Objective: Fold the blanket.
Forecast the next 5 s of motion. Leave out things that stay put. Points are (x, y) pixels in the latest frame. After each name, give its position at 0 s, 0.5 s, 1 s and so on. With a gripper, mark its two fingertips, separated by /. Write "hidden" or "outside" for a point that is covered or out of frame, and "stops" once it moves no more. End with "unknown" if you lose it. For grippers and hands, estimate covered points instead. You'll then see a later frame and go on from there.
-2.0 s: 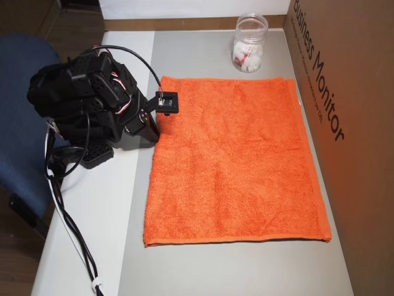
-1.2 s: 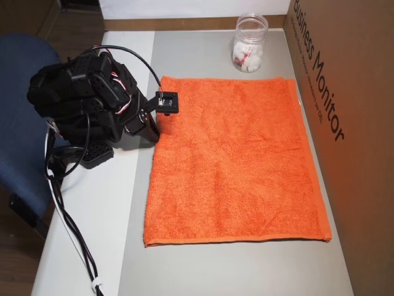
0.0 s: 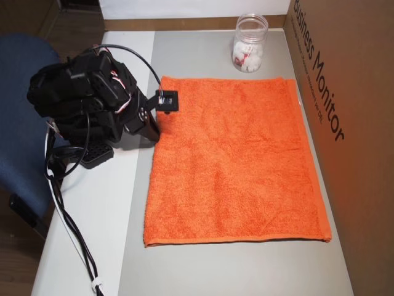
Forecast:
orange towel: (234, 162) (234, 162) (234, 162) (234, 162) (234, 162) (234, 162) (234, 162) (234, 162) (234, 162) (233, 162) (226, 157)
black robot gripper: (158, 141)/(159, 137) (164, 105)/(162, 102) (157, 84)/(155, 81) (157, 75)/(147, 73) (164, 73)/(151, 73) (171, 77)/(155, 79) (173, 84)/(157, 84) (174, 91)/(159, 88) (173, 93)/(162, 90) (171, 95)/(165, 92) (163, 94)/(160, 91)

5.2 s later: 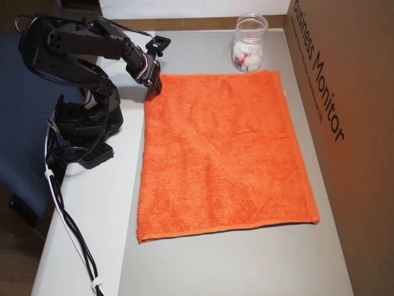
orange towel: (222, 154) (220, 151) (220, 148) (221, 144) (224, 141) (230, 145) (237, 155) (242, 166) (243, 170) (243, 171) (245, 173)
black robot gripper: (159, 93)/(156, 89) (162, 76)/(159, 73) (172, 61)/(169, 58) (185, 45)/(182, 42) (206, 34)/(203, 32) (228, 42)/(225, 39) (251, 65)/(249, 61) (271, 102)/(270, 97) (283, 142)/(282, 136) (285, 177)/(286, 171) (288, 205)/(290, 199)

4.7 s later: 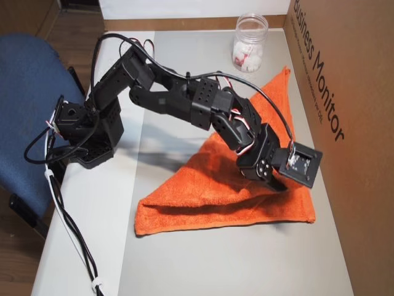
black robot gripper: (287, 190)/(288, 184) (289, 215)/(291, 208) (286, 223)/(293, 210) (288, 231)/(297, 210) (297, 234)/(302, 206) (288, 229)/(290, 200) (237, 216)/(245, 189) (187, 203)/(201, 178) (140, 206)/(161, 188) (122, 223)/(141, 217) (129, 223)/(149, 217)

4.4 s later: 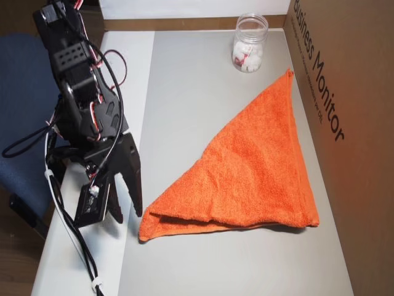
orange towel: (246, 175) (246, 175) (246, 175) (246, 175) (246, 175) (246, 175) (247, 174) (245, 174) (244, 173) (242, 172) (249, 166)
black robot gripper: (121, 223)/(140, 216) (127, 223)/(147, 217) (134, 223)/(155, 218) (140, 223)/(162, 220) (143, 225)/(168, 226) (148, 223)/(172, 224) (153, 225)/(173, 226) (154, 218)/(170, 220) (154, 210)/(167, 213) (159, 193)/(171, 194) (191, 154)/(200, 147)

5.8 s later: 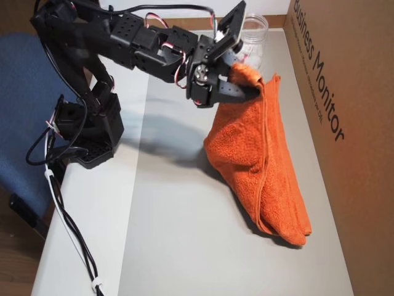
orange towel: (256, 151) (256, 150) (257, 150) (258, 148) (259, 145) stops
black robot gripper: (260, 93)/(259, 84) (268, 83)/(265, 76) (276, 73)/(271, 67) (275, 74)/(270, 67) (273, 74)/(269, 67) (272, 73)/(267, 66) (272, 73)/(265, 63) (272, 73)/(263, 61) (275, 60)/(265, 50) (278, 40)/(270, 33) (274, 27)/(268, 22)

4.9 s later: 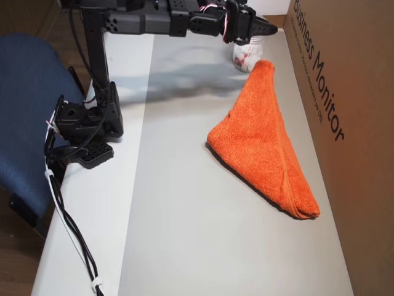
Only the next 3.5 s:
black robot gripper: (278, 30)/(270, 24) (262, 18)/(258, 15) (235, 38)/(234, 34) (208, 68)/(208, 64) (191, 95)/(191, 91) (189, 105)/(189, 101) (176, 122)/(176, 119) (163, 133)/(164, 130)

